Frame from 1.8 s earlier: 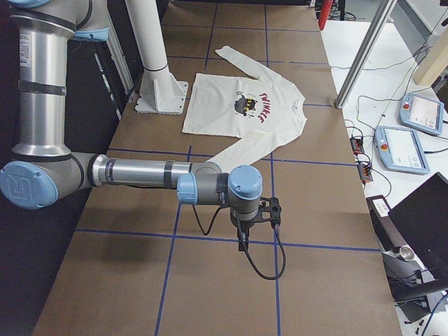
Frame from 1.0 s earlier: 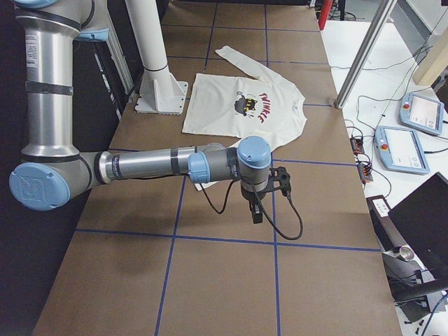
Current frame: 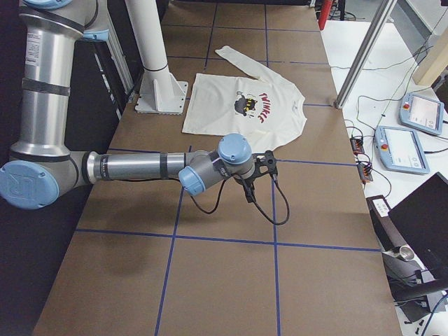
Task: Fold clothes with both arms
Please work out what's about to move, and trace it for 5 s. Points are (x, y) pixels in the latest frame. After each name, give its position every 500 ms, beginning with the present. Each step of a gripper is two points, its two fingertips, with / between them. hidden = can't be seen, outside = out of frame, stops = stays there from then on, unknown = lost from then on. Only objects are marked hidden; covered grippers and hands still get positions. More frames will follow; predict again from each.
robot's right gripper: (248, 175)/(253, 197) (228, 170)/(228, 189) (213, 170)/(211, 185) (205, 175)/(203, 189) (203, 181)/(202, 194) (203, 185)/(202, 190) (204, 182)/(204, 182) (217, 170)/(217, 170) (248, 143)/(248, 143) (275, 94)/(275, 94) (284, 60)/(284, 61)

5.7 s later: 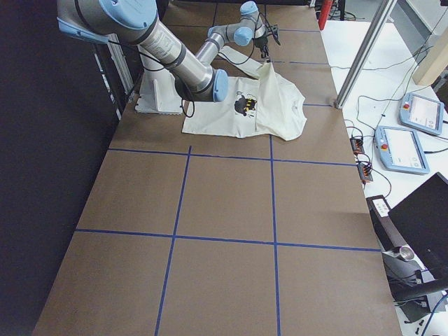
robot's left gripper: outside outside outside outside (253, 6)/(246, 11) (241, 25)/(234, 29) (226, 40)/(220, 46) (220, 47)/(214, 52) (220, 49)/(216, 53) (218, 51)/(218, 52) (222, 50)/(222, 50)
robot's right gripper: (269, 62)/(269, 62) (274, 63)/(273, 64) (283, 56)/(281, 65) (288, 64)/(288, 75) (287, 99)/(291, 112) (265, 140)/(273, 156) (249, 151)/(256, 169) (247, 153)/(254, 171) stops

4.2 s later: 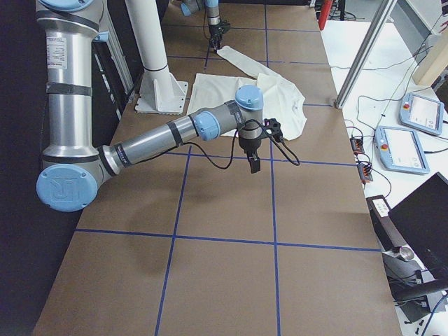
robot's left gripper: (219, 49)/(216, 53) (219, 51)/(219, 51) (225, 49)/(225, 49) (244, 48)/(243, 48) (258, 48)/(258, 48) (275, 58)/(275, 58) (272, 84)/(272, 84) (262, 107)/(262, 107) (261, 114)/(261, 114) (263, 113)/(261, 118) (276, 92)/(272, 100)
robot's right gripper: (247, 153)/(254, 172) (247, 154)/(254, 172) (247, 154)/(254, 172) (247, 154)/(254, 172) (247, 154)/(254, 172) (247, 155)/(254, 173) (247, 156)/(254, 175) (248, 157)/(254, 175) (248, 157)/(254, 175) (249, 155)/(255, 174) (261, 141)/(268, 159)

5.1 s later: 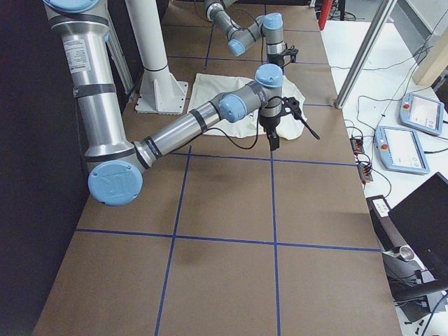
robot's left gripper: (281, 85)/(276, 93) (289, 55)/(282, 63) (291, 37)/(283, 44) (291, 34)/(283, 41) (290, 34)/(282, 41) (290, 35)/(282, 42) (290, 35)/(283, 42) (289, 34)/(282, 41) (289, 34)/(282, 40) (277, 37)/(273, 43) (252, 45)/(249, 51)
robot's right gripper: (266, 133)/(272, 150) (271, 108)/(276, 122) (273, 98)/(274, 109) (269, 102)/(269, 109) (268, 111)/(268, 116) (267, 116)/(268, 118) (273, 119)/(273, 119) (278, 126)/(278, 126) (279, 129)/(279, 130) (271, 114)/(274, 123) (244, 108)/(243, 121)

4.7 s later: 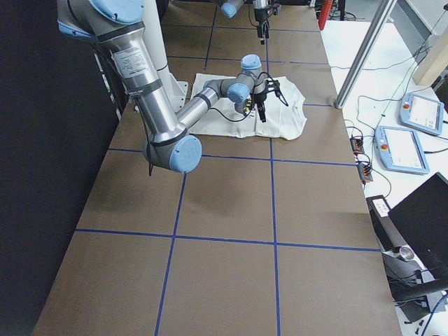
robot's left gripper: (267, 40)/(263, 45) (242, 52)/(239, 57) (222, 65)/(221, 69) (205, 73)/(205, 76) (198, 75)/(198, 78) (198, 76)/(198, 76) (199, 75)/(199, 75) (198, 71)/(198, 71) stops
robot's right gripper: (262, 109)/(264, 122) (229, 106)/(225, 120) (201, 106)/(195, 120) (192, 107)/(186, 121) (192, 108)/(186, 122) (192, 109)/(186, 122) (193, 113)/(186, 126) (191, 122)/(186, 131) (190, 125)/(185, 134) (189, 127)/(184, 135) (188, 128)/(184, 135)

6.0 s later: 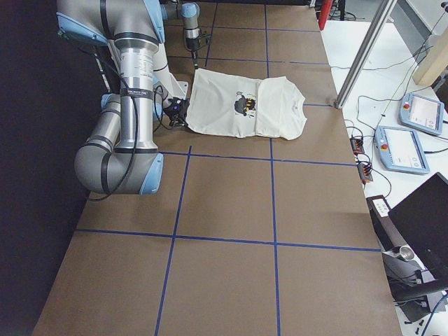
cream long-sleeve cat shirt: (245, 106) (242, 102) (240, 98) (242, 97) (250, 99) (255, 101) (256, 103) stops
robot's left gripper: (197, 70)/(197, 70) (190, 54)/(190, 54) (190, 40)/(190, 40) (214, 38)/(214, 38) (245, 39)/(245, 39) (264, 50)/(264, 50) (271, 63)/(271, 64) (270, 69)/(270, 69) (266, 61)/(265, 67) (248, 62)/(245, 67) (235, 71)/(234, 75)
robot's right gripper: (187, 126)/(187, 126) (184, 109)/(184, 110) (187, 96)/(187, 96) (218, 95)/(218, 96) (251, 101)/(251, 101) (266, 105)/(266, 106) (273, 122)/(273, 122) (270, 126)/(269, 127) (275, 119)/(273, 128) (277, 115)/(276, 128) (278, 115)/(276, 128)

